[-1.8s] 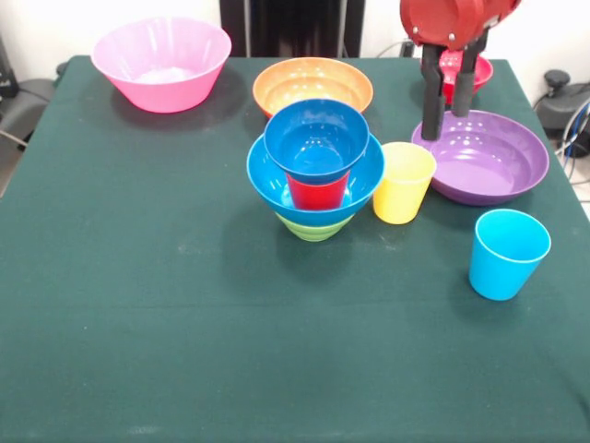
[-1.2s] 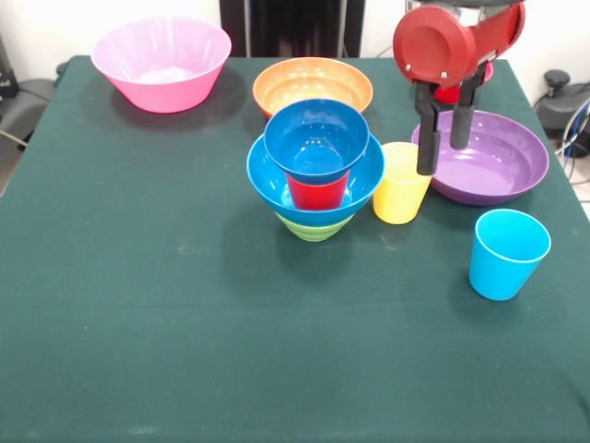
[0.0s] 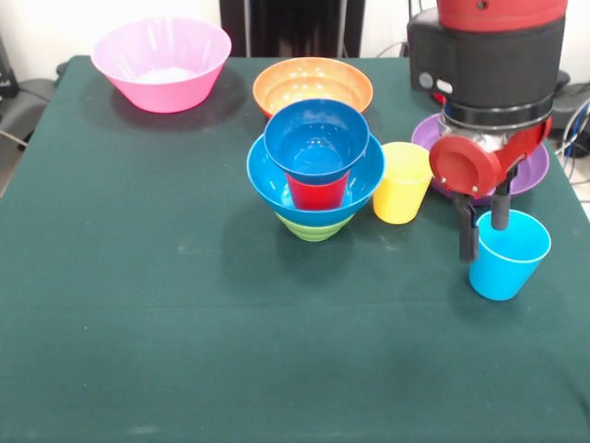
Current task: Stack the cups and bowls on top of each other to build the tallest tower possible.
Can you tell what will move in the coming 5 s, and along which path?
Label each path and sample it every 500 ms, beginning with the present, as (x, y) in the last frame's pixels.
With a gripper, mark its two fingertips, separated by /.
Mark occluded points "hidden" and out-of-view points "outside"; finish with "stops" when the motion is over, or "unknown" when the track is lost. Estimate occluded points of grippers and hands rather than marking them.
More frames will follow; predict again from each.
gripper: (503, 227)/(480, 250) (498, 246)/(475, 270) (488, 262)/(465, 285) (485, 265)/(463, 289) (491, 260)/(469, 283) (491, 259)/(469, 281) (493, 267)/(468, 289) (488, 275)/(463, 297) (481, 272)/(456, 294) (489, 263)/(463, 286) (503, 254)/(476, 278)

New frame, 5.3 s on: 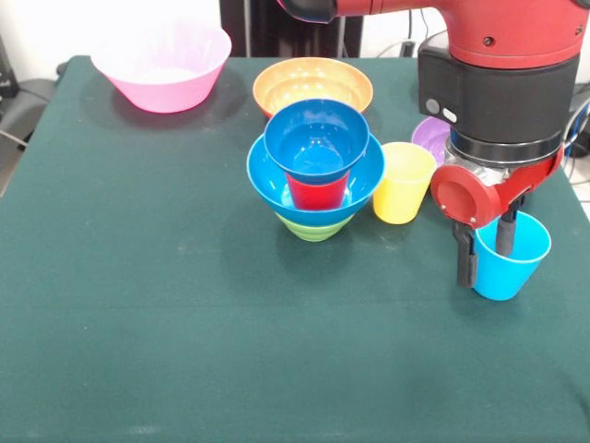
light blue cup: (508, 253) (508, 253) (508, 253) (508, 253) (506, 250) (503, 252) (503, 254) (503, 255) (503, 255) (501, 252) (488, 246)
gripper: (507, 253)/(479, 276) (495, 246)/(468, 269) (493, 242)/(468, 265) (490, 233)/(466, 256) (486, 217)/(464, 240) (489, 212)/(466, 235) (493, 223)/(469, 245) (496, 230)/(472, 252) (495, 231)/(471, 253) (489, 234)/(466, 255) (470, 248)/(446, 269)

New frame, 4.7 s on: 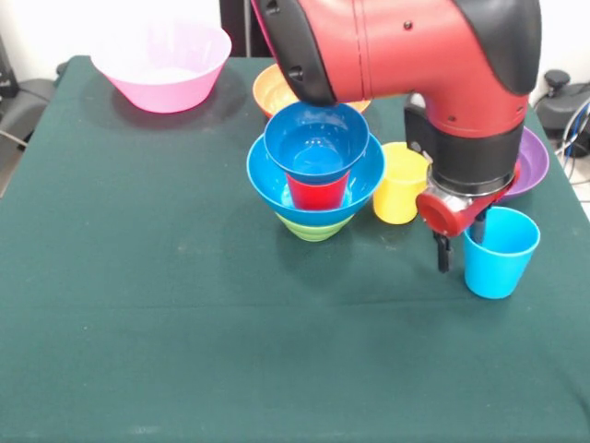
light blue cup: (499, 250) (480, 244) (483, 241) (478, 237) (466, 225) (440, 206) (409, 170) (356, 133) (327, 116) (320, 92) (311, 93)
gripper: (480, 241)/(457, 262) (463, 255)/(446, 270) (466, 262)/(466, 262) (462, 257)/(462, 257) (453, 246)/(453, 246) (423, 228)/(423, 228) (386, 190)/(386, 190) (325, 152)/(325, 152) (292, 137)/(292, 137) (294, 111)/(294, 111) (281, 114)/(281, 114)

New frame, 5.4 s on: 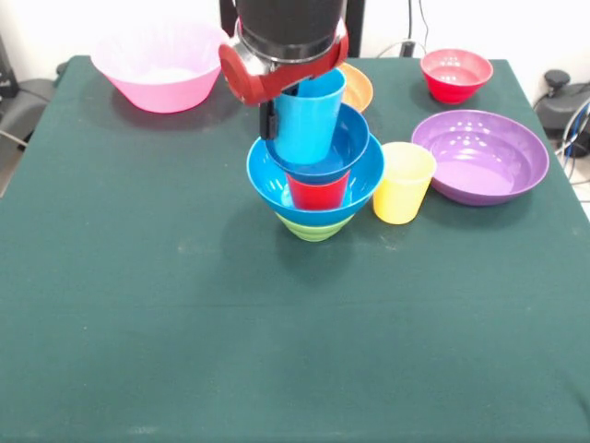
gripper: (282, 131)/(282, 131) (281, 141)/(281, 141) (278, 135)/(278, 135) (273, 125)/(273, 125) (274, 124)/(274, 124) (275, 124)/(275, 124) (278, 123)/(278, 123) (279, 122)/(279, 122) (277, 123)/(277, 123) (280, 131)/(280, 131) (294, 136)/(294, 136)

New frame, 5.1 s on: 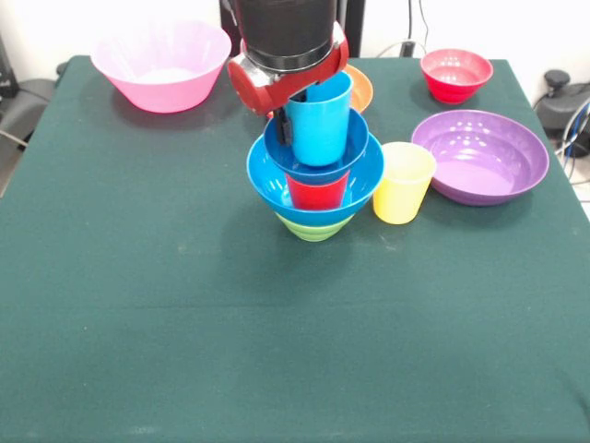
light blue cup: (318, 116) (325, 117) (328, 117) (327, 117) (327, 118) (326, 118) (318, 122) (314, 128) stops
gripper: (299, 136)/(299, 136) (308, 137)/(308, 137) (308, 137)/(308, 137) (307, 137)/(307, 137) (307, 138)/(307, 138) (304, 138)/(304, 138) (297, 140)/(297, 140) (308, 132)/(284, 147) (311, 130)/(281, 149) (309, 127)/(278, 145) (300, 104)/(267, 121)

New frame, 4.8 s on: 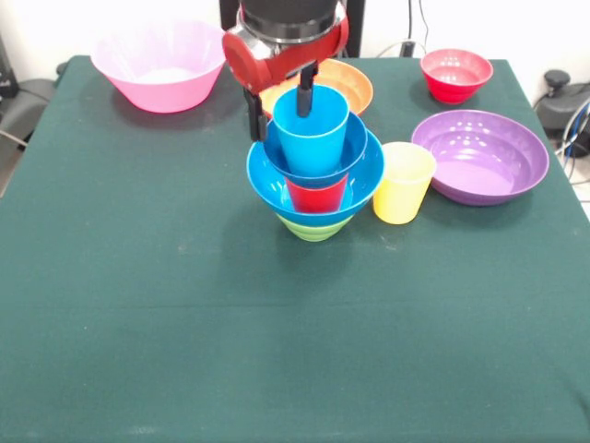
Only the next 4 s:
gripper: (305, 117)/(273, 135) (296, 88)/(261, 105) (283, 65)/(245, 80) (251, 55)/(209, 69) (259, 40)/(214, 53) (303, 41)/(261, 56) (327, 39)/(287, 55) (352, 37)/(313, 54) (389, 43)/(355, 62)

